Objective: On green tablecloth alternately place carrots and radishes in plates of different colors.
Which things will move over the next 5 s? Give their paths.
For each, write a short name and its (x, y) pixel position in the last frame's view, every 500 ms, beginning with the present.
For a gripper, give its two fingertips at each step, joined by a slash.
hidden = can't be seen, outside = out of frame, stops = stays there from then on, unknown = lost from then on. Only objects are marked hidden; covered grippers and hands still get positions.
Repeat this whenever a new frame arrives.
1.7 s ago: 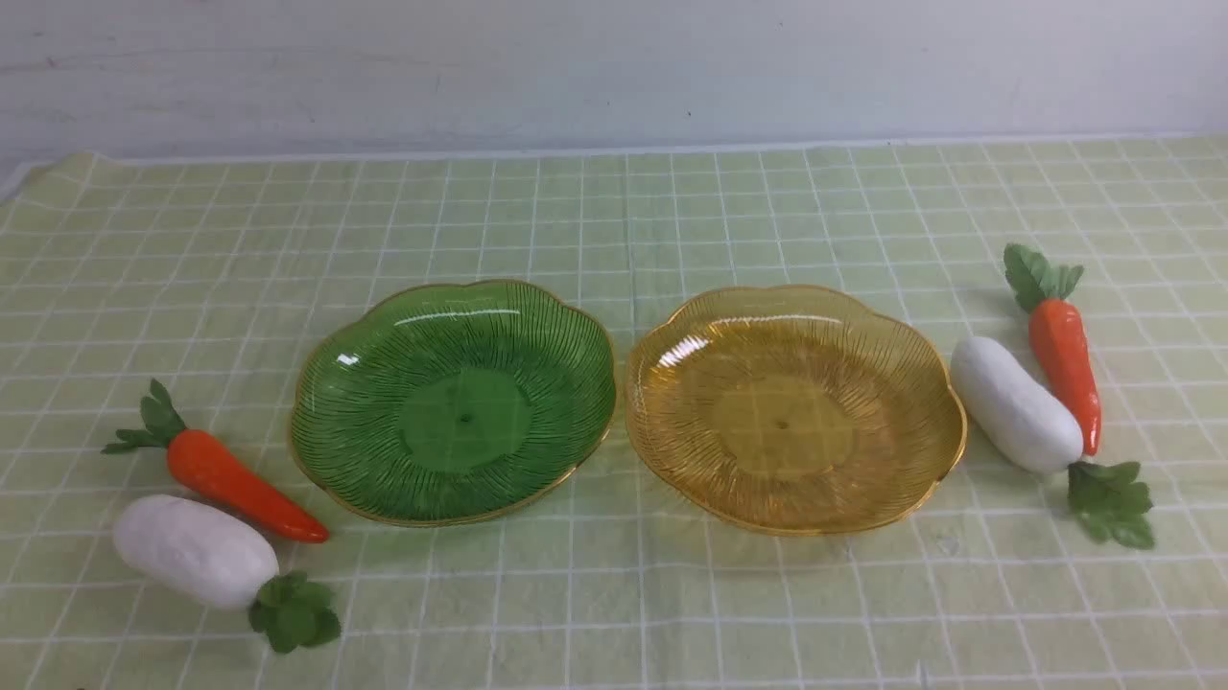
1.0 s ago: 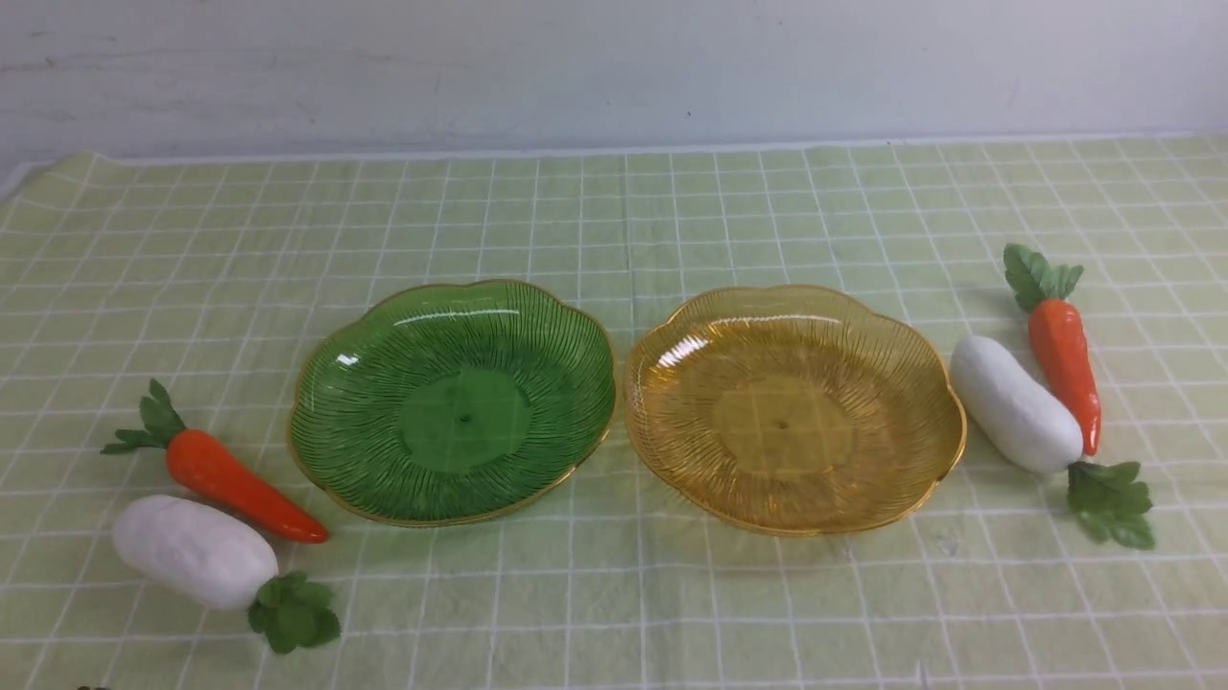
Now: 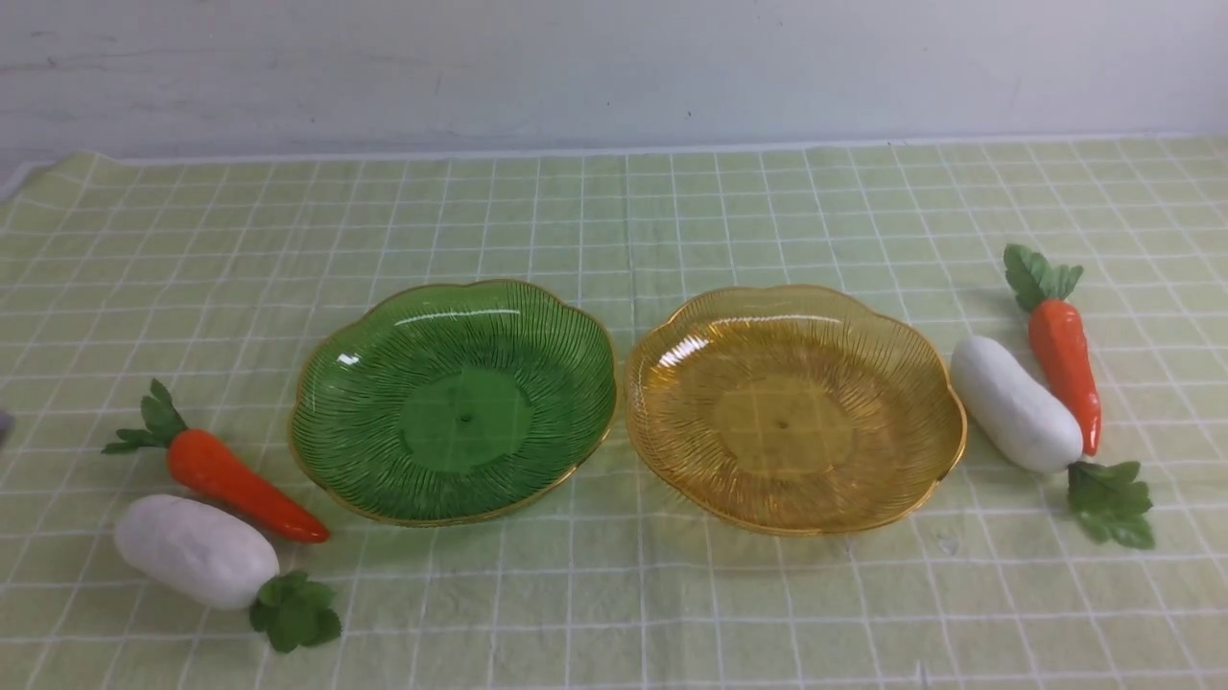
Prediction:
white radish with leaves: (219, 565) (219, 565) (219, 565) (209, 571) (158, 600) (275, 404) (408, 328) (498, 356) (533, 363) stops
white radish with leaves: (1044, 431) (1044, 431) (1044, 431) (1044, 431) (1044, 431) (1044, 431) (1044, 431) (1044, 431) (1032, 307) (780, 278) (446, 368)
robot's left gripper: (12, 399)/(12, 399) (167, 478)/(169, 477) (118, 476)/(133, 468) (136, 568)/(222, 497) (152, 601)/(213, 556) (256, 311)/(316, 286) (418, 336)/(468, 318) (423, 326)/(484, 301) (301, 304)/(305, 302) (89, 391)/(89, 391) (127, 433)/(160, 420)
robot's right gripper: outside outside (1209, 498)/(1209, 498) (1158, 525)/(1158, 525) (1164, 529)/(1164, 529) outside (1095, 356)/(1115, 355) (999, 384)/(1076, 366) (1002, 365)/(1063, 359) (611, 244)/(668, 239) (383, 353)/(441, 337)

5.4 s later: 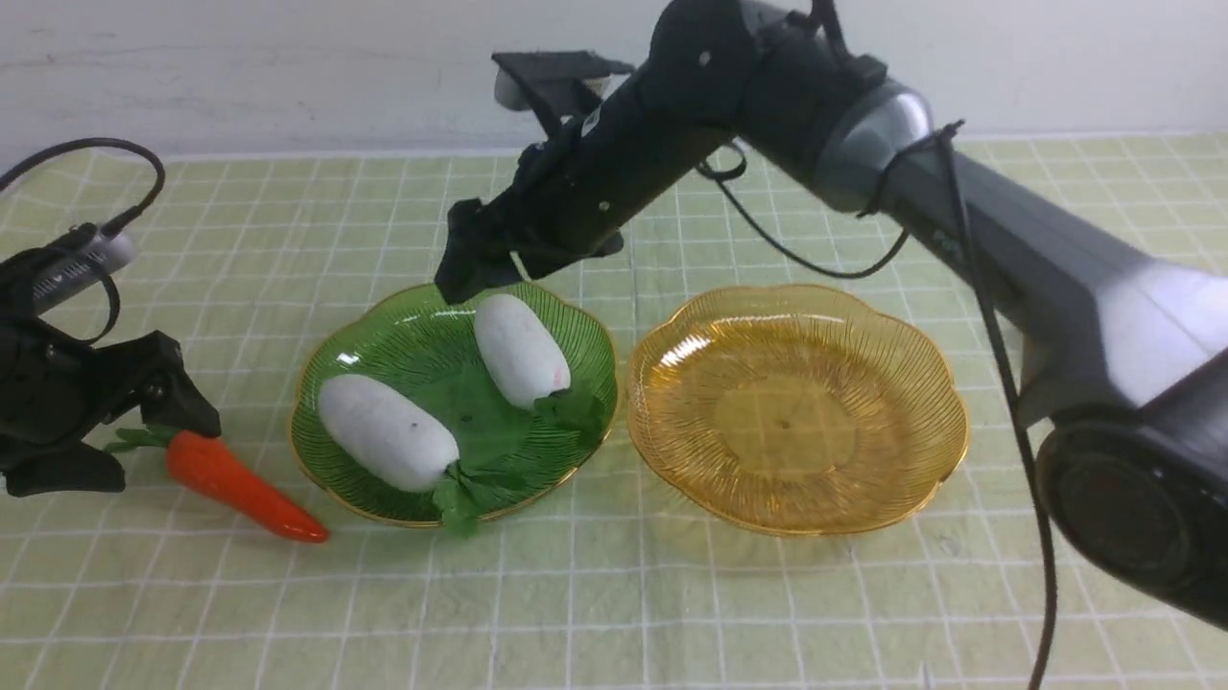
white radish with leaves: (409, 447) (422, 434) (435, 422) (445, 412) stops
orange carrot with leaves: (221, 470) (398, 423) (576, 377) (726, 351) (758, 399) stops
orange carrot with leaves: hidden hidden hidden (1059, 343) (1027, 319) (879, 272) (840, 373) (830, 377) stops
robot's left gripper: (126, 472)/(213, 427) (195, 471)/(232, 453) (375, 200)/(414, 188) (720, 345)/(758, 344) (694, 365)/(737, 359) (507, 157)/(507, 157) (323, 308)/(323, 308) (176, 466)/(176, 466) (145, 517)/(145, 517) (108, 592)/(108, 592) (71, 584)/(71, 584)
robot's right gripper: (445, 290)/(517, 268) (552, 103)/(613, 89) (1115, 154)/(1117, 154) (1089, 332)/(1141, 339) (1061, 373)/(1084, 376) (875, 310)/(898, 311) (853, 333)/(920, 333) outside outside outside outside

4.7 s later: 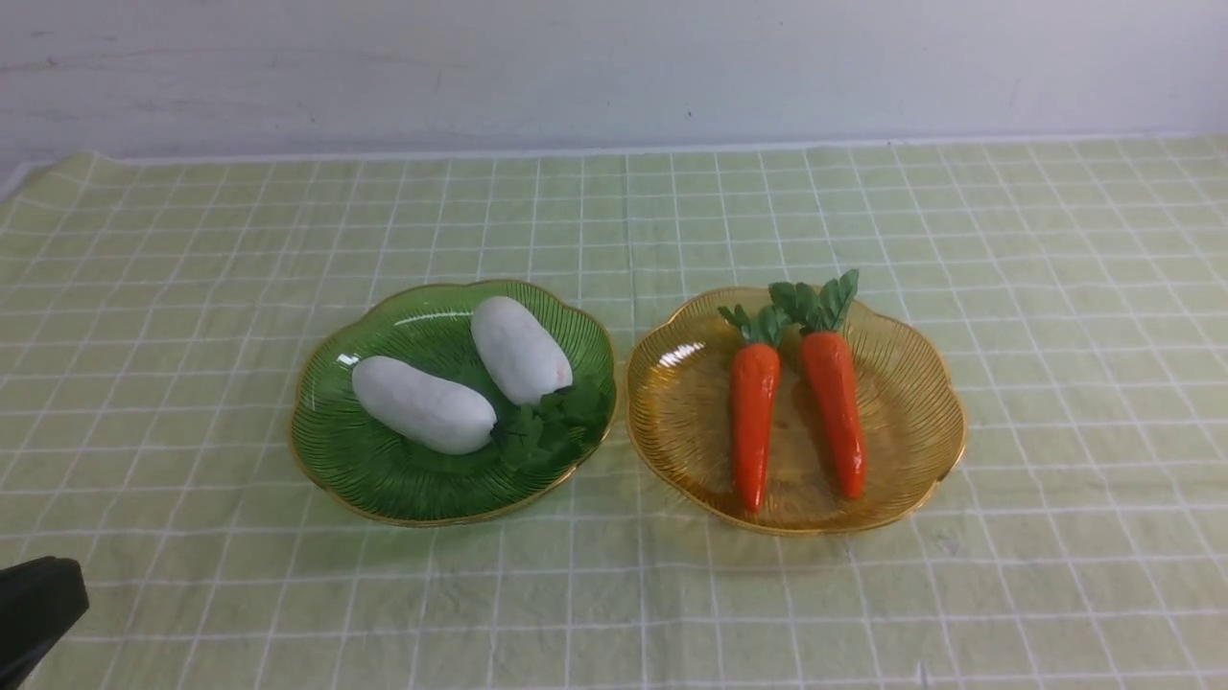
robot's left gripper: (75, 584)/(75, 584) (64, 577)/(64, 577) (15, 591)/(15, 591) outside stops

